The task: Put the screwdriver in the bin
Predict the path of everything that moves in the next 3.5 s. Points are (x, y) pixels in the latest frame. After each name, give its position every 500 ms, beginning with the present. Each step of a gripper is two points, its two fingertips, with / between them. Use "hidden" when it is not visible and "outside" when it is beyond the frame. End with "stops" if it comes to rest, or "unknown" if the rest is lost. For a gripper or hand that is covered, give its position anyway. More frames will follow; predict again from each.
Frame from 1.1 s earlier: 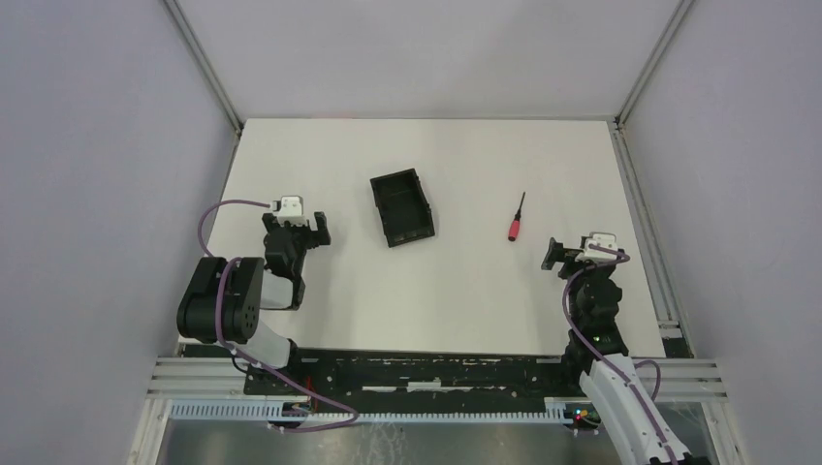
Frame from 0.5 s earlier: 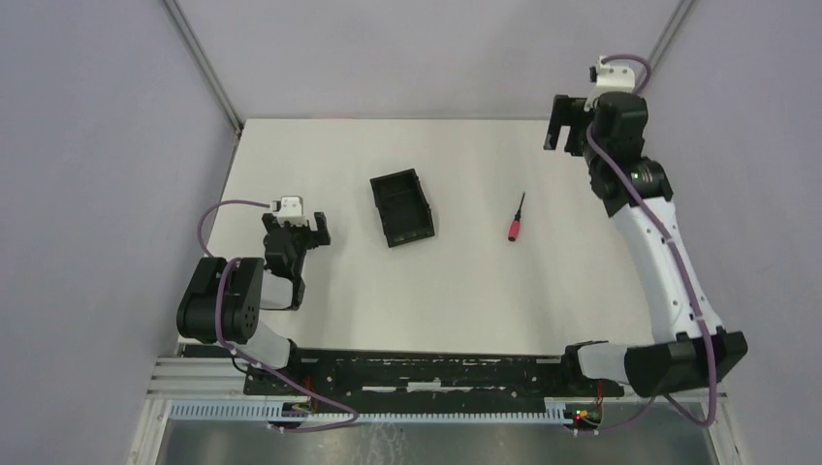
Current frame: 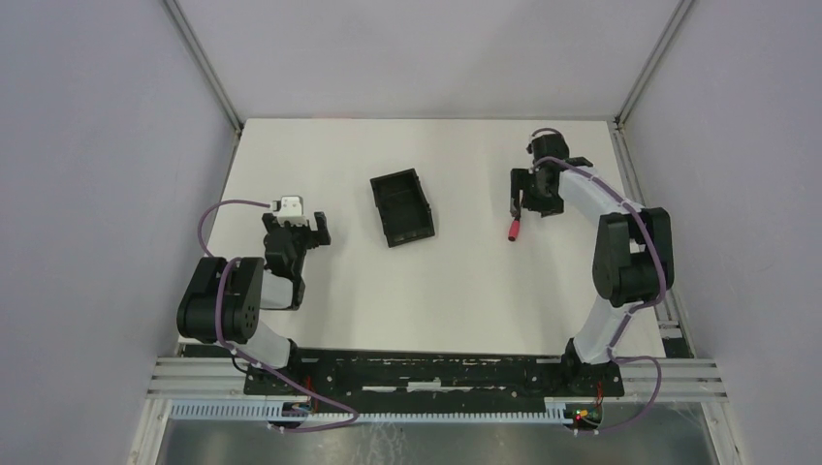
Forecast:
red-handled screwdriver: (516, 218) (521, 185) (528, 140) (438, 168) (402, 201) (400, 212) stops
robot's right gripper: (514, 212)/(542, 213) (516, 222)/(518, 222) (527, 140)/(529, 140) (417, 171)/(418, 171) (407, 200)/(408, 200) (397, 208)/(410, 193) (402, 169)/(433, 145) (516, 219)/(553, 212)

